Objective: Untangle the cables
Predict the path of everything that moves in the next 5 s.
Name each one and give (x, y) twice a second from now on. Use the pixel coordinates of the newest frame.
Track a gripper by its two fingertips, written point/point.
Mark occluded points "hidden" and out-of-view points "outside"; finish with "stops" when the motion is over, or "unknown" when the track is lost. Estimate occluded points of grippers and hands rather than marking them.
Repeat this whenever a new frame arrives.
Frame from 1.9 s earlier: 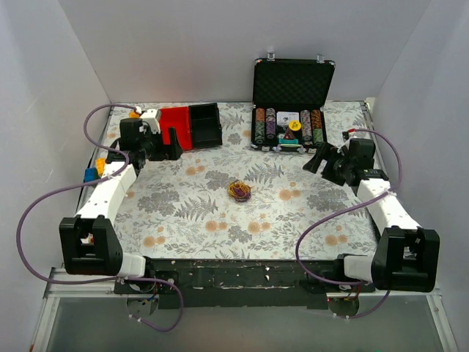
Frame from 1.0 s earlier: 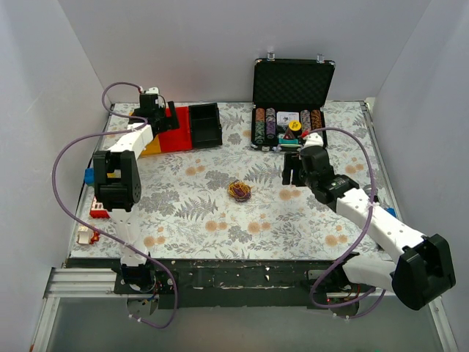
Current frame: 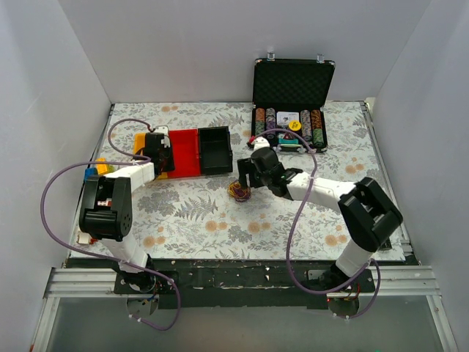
yellow, red and black bin set: (183, 153) (188, 158) (219, 173) (235, 181) (237, 185) (237, 184) (237, 184) (239, 179) stops
thin purple cable: (240, 191) (244, 200) (261, 223) (263, 225) (259, 229) (258, 229) (257, 229) (257, 229) (256, 233) stops
thin yellow cable: (237, 190) (242, 198) (258, 221) (260, 224) (256, 228) (255, 227) (254, 227) (254, 227) (253, 231) stops
thin red cable: (240, 192) (244, 201) (261, 223) (262, 226) (258, 229) (257, 229) (256, 229) (256, 230) (255, 233) stops
robot's left gripper: (164, 165)/(171, 164) (170, 171)/(177, 171) (198, 182)/(205, 184) (215, 192)/(225, 195) (211, 191)/(232, 200) (215, 188)/(232, 200) (218, 209)/(229, 222) (214, 205)/(227, 217) (233, 220)/(244, 234) (242, 223)/(246, 226) (243, 224)/(246, 227)
robot's right gripper: (239, 180)/(258, 175) (232, 193)/(244, 190) (252, 211)/(260, 210) (252, 214)/(261, 212) (237, 217)/(250, 212) (259, 209)/(268, 208) (266, 213)/(273, 212) (266, 215)/(274, 215) (260, 221)/(266, 221) (262, 223)/(268, 223) (263, 228)/(269, 228)

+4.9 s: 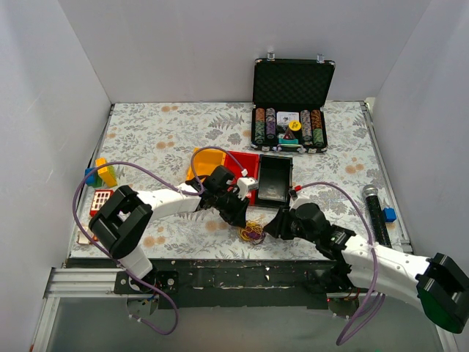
thin purple cable: (254, 234) (253, 235) (253, 234) (253, 233) (244, 226) (226, 223) (217, 224) stops
thin yellow cable: (250, 231) (249, 232) (249, 231) (248, 230) (238, 223) (221, 220) (212, 222) stops
thin red cable: (253, 234) (252, 235) (252, 234) (251, 233) (241, 227) (224, 224) (215, 226) stops
robot's left gripper: (243, 223)/(246, 226) (243, 224)/(246, 228) (243, 224)/(245, 227) (243, 224)/(244, 225) (232, 214)/(233, 215) (202, 217)/(203, 218) (203, 217)/(206, 220) stops
robot's right gripper: (264, 227)/(269, 227) (260, 228)/(265, 228) (259, 229)/(265, 228) (260, 229)/(260, 229) (269, 226)/(269, 226) (291, 219)/(291, 219) (253, 229)/(271, 225) (226, 220)/(231, 218) (226, 218)/(230, 217) (226, 218)/(237, 214) (225, 216)/(225, 216)

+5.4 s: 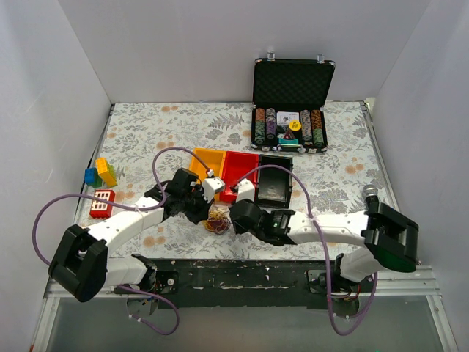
thin purple cable: (219, 223) (240, 219) (236, 218) (235, 217) (235, 217) (235, 217) (237, 217) (241, 218) (244, 219) stops
thin yellow cable: (215, 220) (235, 215) (232, 215) (232, 214) (233, 214) (233, 214) (235, 215) (238, 215) (242, 216) stops
thin red cable: (218, 224) (238, 219) (235, 218) (234, 217) (234, 217) (234, 217) (237, 217) (240, 218) (243, 219) stops
robot's left gripper: (206, 216)/(207, 217) (219, 208)/(219, 209) (200, 201)/(215, 219) (203, 202)/(215, 217) (202, 206)/(214, 221) (202, 206)/(213, 221) (203, 206)/(215, 221) (210, 208)/(220, 223) (224, 202)/(234, 213) (229, 209)/(234, 213) (233, 213)/(234, 214)
robot's right gripper: (233, 218)/(233, 218) (254, 218)/(254, 218) (269, 226)/(269, 226) (249, 217)/(257, 215) (245, 210)/(254, 208) (248, 209)/(252, 208) (249, 212)/(251, 212) (261, 223)/(261, 223) stops

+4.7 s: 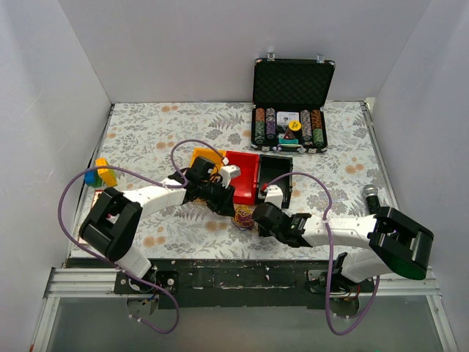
thin purple cable: (244, 219) (245, 219) (262, 222) (275, 222) (293, 214) (320, 205) (344, 197) (363, 194) (381, 192) (311, 204) (304, 203)
thin yellow cable: (243, 216) (243, 216) (227, 212) (214, 206) (211, 202) (213, 205) (214, 207) (214, 207) (214, 207) (209, 217) (209, 218)
thin red cable: (243, 219) (244, 219) (230, 215) (214, 208) (205, 205) (200, 210) (194, 215) stops
robot's left gripper: (231, 212)/(235, 215) (229, 209)/(230, 210) (196, 198)/(197, 199) (172, 170)/(174, 170) (164, 192)/(166, 193) (155, 197)/(156, 198) (154, 200)/(156, 200) (154, 202)/(155, 203) (155, 203)/(156, 204) (159, 181)/(180, 198) (219, 191)/(227, 218)
robot's right gripper: (259, 224)/(259, 224) (261, 225)/(261, 225) (280, 223)/(280, 223) (305, 218)/(305, 218) (327, 212)/(327, 212) (367, 194)/(367, 194) (407, 187)/(407, 187) (451, 179)/(451, 179) outside (337, 185)/(337, 185) (325, 185)/(325, 185)

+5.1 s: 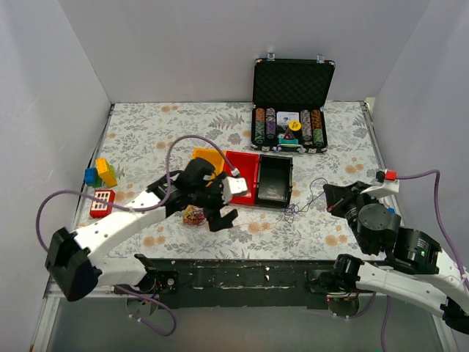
thin purple cable: (303, 202) (303, 202) (300, 200) (301, 196) (302, 189) (314, 176) (258, 165) (223, 158) (209, 166) (208, 170) (207, 174)
thin yellow cable: (209, 218) (209, 218) (209, 218) (209, 218) (207, 213) (200, 216) (203, 215) (204, 213) (205, 210) (205, 208) (206, 205)
robot's left gripper: (225, 199)/(232, 225) (257, 205)/(262, 229) (267, 222)/(269, 241) (263, 228)/(263, 230) (225, 224)/(226, 225) (219, 223)/(220, 225) (213, 222)/(213, 224) (206, 227)/(207, 229) (211, 213)/(211, 215) (216, 206)/(216, 208) (219, 201)/(219, 203)
robot's right gripper: (325, 185)/(325, 185) (327, 183)/(327, 183) (323, 179)/(323, 179) (328, 176)/(328, 176) (351, 171)/(351, 171) (344, 162)/(344, 162) (262, 141)/(262, 141) (219, 123)/(219, 123) (215, 134)/(215, 134) (213, 162)/(214, 162) (206, 161)/(224, 160)

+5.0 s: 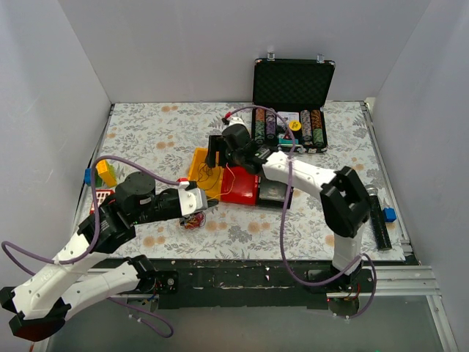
thin yellow cable: (206, 205) (205, 210) (217, 211) (218, 209) (217, 215) (232, 216) (246, 211) (249, 199) (251, 194) (253, 189) (255, 189)
thin red cable: (194, 220) (199, 224) (213, 228) (212, 227) (214, 227) (225, 235) (243, 230) (243, 212) (243, 211) (243, 209) (245, 214)
robot's left gripper: (219, 200)/(219, 203) (226, 178)/(227, 181) (237, 168)/(237, 171) (238, 168)/(238, 170) (234, 172)/(235, 174) (244, 163)/(251, 198) (230, 170)/(237, 206) (214, 204)/(221, 236) (217, 202)/(228, 230) (228, 212)/(231, 233) (235, 208)/(237, 221)
robot's right gripper: (206, 160)/(224, 159) (230, 193)/(246, 187) (220, 229)/(234, 213) (204, 234)/(216, 216) (204, 217)/(207, 213) (213, 211)/(213, 211) (235, 198)/(235, 198) (236, 172)/(236, 172) (231, 172)/(231, 172) (231, 173)/(231, 173) (236, 172)/(236, 172)

